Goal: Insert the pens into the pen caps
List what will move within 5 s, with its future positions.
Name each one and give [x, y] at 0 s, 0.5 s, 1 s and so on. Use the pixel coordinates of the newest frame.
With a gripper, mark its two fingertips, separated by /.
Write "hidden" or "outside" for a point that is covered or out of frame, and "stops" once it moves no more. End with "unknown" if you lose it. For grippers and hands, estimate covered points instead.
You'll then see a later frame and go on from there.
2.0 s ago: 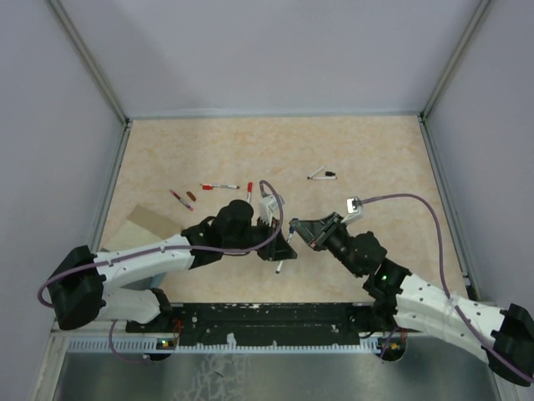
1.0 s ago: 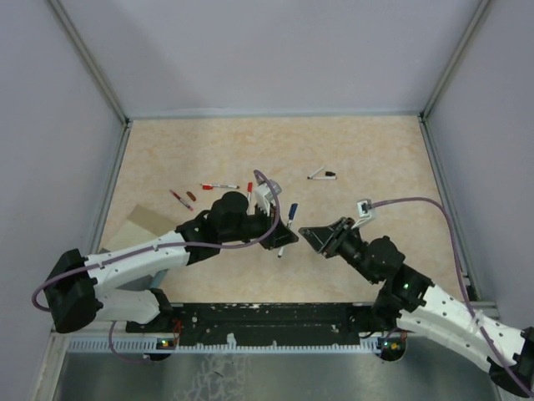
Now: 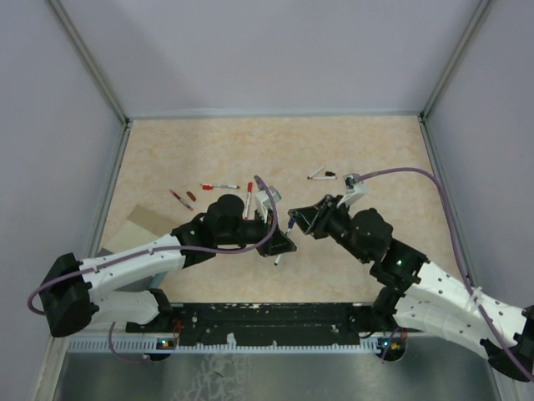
white pen with blue cap: [285, 240] [284, 239] [277, 242] [270, 253] [277, 243] [272, 233] [266, 228] [262, 214] [264, 204] [260, 202] [259, 202]
robot's left gripper: [295, 247]/[296, 247] [295, 246]/[296, 247] [288, 243]/[288, 244] [279, 257]/[280, 258] [289, 239]/[290, 240] [282, 229]/[283, 230] [273, 234]/[275, 235] [265, 216]/[266, 216] [270, 204]/[271, 205] [259, 206]/[260, 206] [255, 203]/[261, 204]
robot's right gripper: [290, 210]/[296, 210] [288, 212]/[289, 212] [281, 214]/[282, 214] [274, 232]/[275, 232] [288, 215]/[292, 214] [303, 220]/[310, 219] [310, 226]/[319, 227] [315, 232]/[331, 238] [318, 242]/[334, 248] stops

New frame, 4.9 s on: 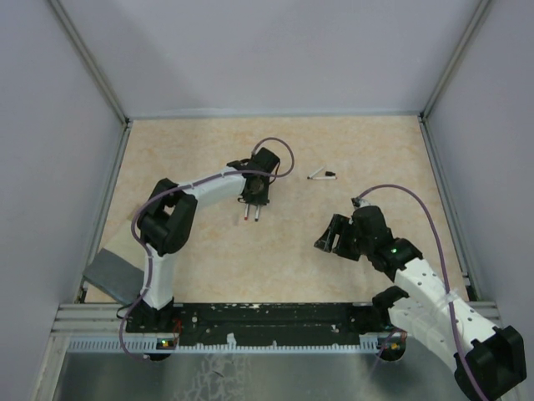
uncapped white pen: hidden hidden hidden [220, 185] [220, 185] [220, 185] [220, 185] [220, 185] [221, 185] [220, 183] [234, 186]
robot's left gripper: [256, 204]/[260, 204] [255, 203]/[262, 204] [240, 178]/[250, 179] [208, 187]/[219, 185] [188, 192]/[202, 192] [179, 206]/[193, 205] [178, 207]/[193, 206] [177, 207]/[193, 206] [177, 208]/[193, 207] [176, 207]/[192, 206] [171, 205]/[192, 203]
robot's right gripper: [316, 244]/[333, 249] [316, 244]/[333, 249] [316, 243]/[332, 248] [310, 236]/[327, 236] [271, 197]/[287, 190] [244, 182]/[255, 172] [233, 191]/[241, 179] [227, 193]/[232, 184] [228, 191]/[228, 189] [224, 187]/[225, 187] [233, 176]/[233, 176]

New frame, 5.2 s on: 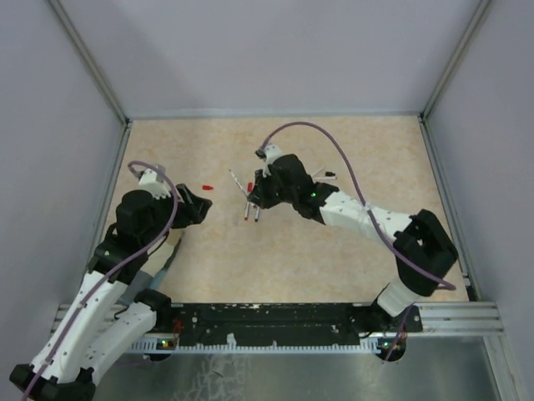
uncapped white pen: [240, 187] [255, 226] hidden [178, 258] stops
brown pen cap: hidden hidden [191, 195] hidden hidden [191, 195] [191, 195] [191, 195] [191, 194] [226, 217] [270, 245]
robot's left gripper: [190, 204]/[210, 201] [229, 221]/[244, 216] [232, 223]/[249, 219] [211, 221]/[230, 217] [194, 196]/[209, 191] [187, 191]/[198, 187] [185, 193]/[195, 188] [187, 196]/[192, 193] [189, 193]/[190, 193] [217, 198]/[218, 198] [279, 246]/[281, 246]
robot's right gripper: [249, 197]/[249, 197] [259, 237]/[259, 237] [261, 230]/[261, 230] [278, 239]/[279, 239] [288, 246]/[289, 246] [292, 247]/[293, 247] [292, 248]/[293, 248] [292, 248]/[293, 248] [295, 248]/[296, 248] [300, 248]/[302, 248] [319, 241]/[320, 241]

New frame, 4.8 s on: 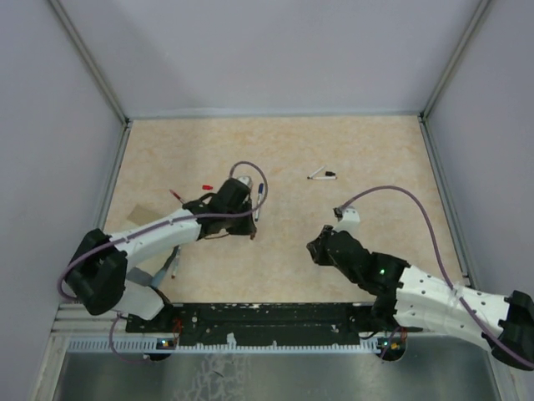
uncapped white pen: [178, 258] [178, 258] [178, 258] [178, 258] [176, 258] [175, 258] [177, 259] [180, 259] [187, 259] [199, 259] [211, 260]
brown pen cap: [252, 234] [290, 257] stops
robot's left gripper: [253, 230]/[255, 230] [291, 252]/[293, 253] [280, 247]/[289, 249] [219, 238]/[229, 237] [184, 241]/[191, 238] [177, 246]/[185, 241] [172, 242]/[181, 236] [177, 247]/[186, 242] [186, 248]/[190, 246] [198, 247]/[199, 247] [207, 255]/[214, 253]
robot's right gripper: [308, 244]/[310, 244] [324, 243]/[326, 243] [325, 247]/[327, 247] [322, 249]/[323, 249] [317, 249]/[319, 249] stops

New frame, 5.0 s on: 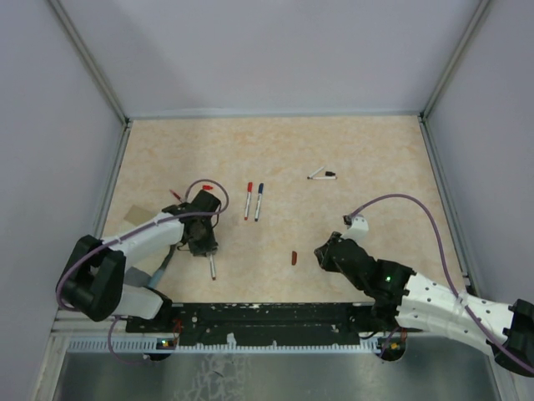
uncapped white pen: [211, 260] [220, 255] [243, 244] [266, 234] [272, 233] [276, 233] [276, 230] [274, 229] [258, 228] [248, 230] [245, 232]
robot's left gripper: [207, 255]/[214, 253] [212, 261]/[213, 261] [233, 251]/[233, 251] [267, 236]/[267, 236] [276, 236]/[277, 236] [276, 236]/[280, 235] [278, 236]/[283, 235] [281, 236]/[281, 236] [260, 227]/[260, 227] [250, 237]/[250, 237] [247, 238]/[247, 238]
robot's right gripper: [316, 250]/[318, 250] [315, 250]/[317, 250] [300, 250]/[307, 249] [276, 252]/[286, 251] [273, 251]/[279, 251] [274, 250]/[274, 250] [273, 246]/[273, 246] [273, 246]/[276, 246] [292, 249]/[300, 249] [291, 253]/[299, 252] [293, 257]/[298, 256]

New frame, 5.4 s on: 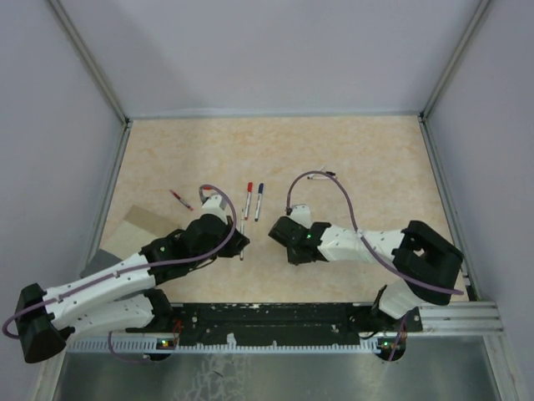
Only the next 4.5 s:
uncapped white pen: [242, 235] [260, 242] [278, 248] [281, 249] [284, 249] [285, 250] [285, 251] [285, 251] [282, 245] [280, 247]
brown pen cap: hidden hidden [293, 248] [289, 248] [286, 247] [284, 248] [283, 249] [282, 250] [296, 241] [303, 221]
robot's left gripper: [247, 240]/[247, 240] [265, 255]/[265, 255] [285, 255]/[285, 255] [292, 255]/[292, 255] [290, 257]/[290, 257] [288, 258]/[288, 258] [288, 259]/[288, 259] [289, 260]/[289, 260] [289, 251]/[289, 251] [284, 255]/[284, 255]
robot's right gripper: [295, 256]/[298, 256] [301, 251]/[303, 251] [293, 245]/[294, 244] [287, 243]/[289, 243] [284, 245]/[286, 244] [282, 246]/[284, 245] [281, 247]/[284, 246] [280, 247]/[282, 247] [293, 238]/[295, 238] [304, 213]/[305, 213]

